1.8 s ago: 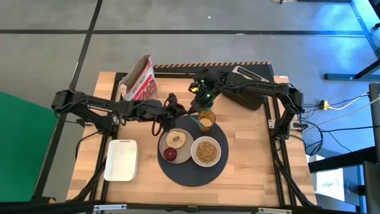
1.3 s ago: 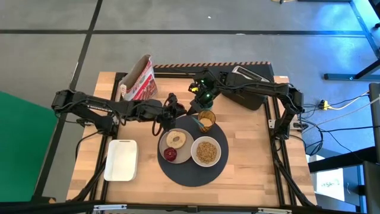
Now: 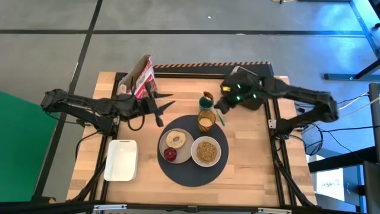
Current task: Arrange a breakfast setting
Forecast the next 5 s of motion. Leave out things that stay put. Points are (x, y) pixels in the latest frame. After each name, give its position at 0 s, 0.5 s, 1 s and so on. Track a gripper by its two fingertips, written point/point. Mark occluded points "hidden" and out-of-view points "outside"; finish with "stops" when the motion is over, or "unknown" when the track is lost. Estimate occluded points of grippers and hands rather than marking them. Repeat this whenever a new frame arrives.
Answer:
metal spoon with teal handle: (214, 107) (225, 127) (227, 138) (223, 141) (221, 143) stops
robot's left gripper: (174, 96)/(176, 101) (172, 99)/(173, 105) (174, 103)/(176, 108) (176, 105)/(177, 111) (176, 106)/(177, 111) (176, 106)/(177, 111) (174, 99)/(176, 104) (174, 97)/(175, 102) (172, 95)/(174, 100) (169, 84)/(170, 85) (162, 92)/(162, 93)
robot's right gripper: (213, 107)/(213, 107) (226, 128)/(226, 128) (225, 137)/(225, 137) (219, 141)/(219, 141) (218, 141)/(220, 142) (219, 140)/(221, 141) (231, 130)/(234, 131) (225, 130)/(228, 131) (224, 126)/(227, 126) (223, 111)/(223, 110) (240, 103)/(240, 103)

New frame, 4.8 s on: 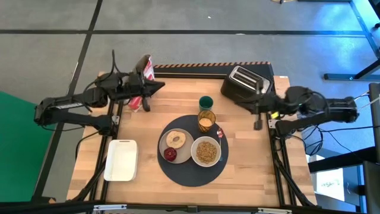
robot's left gripper: (165, 83)/(166, 83) (157, 108)/(157, 109) (150, 110)/(150, 110) (147, 116)/(147, 116) (149, 117)/(149, 117) stops
robot's right gripper: (232, 103)/(232, 102) (243, 109)/(243, 109) (246, 111)/(246, 111) (244, 113)/(244, 113) (241, 118)/(241, 118) (239, 120)/(239, 120) stops

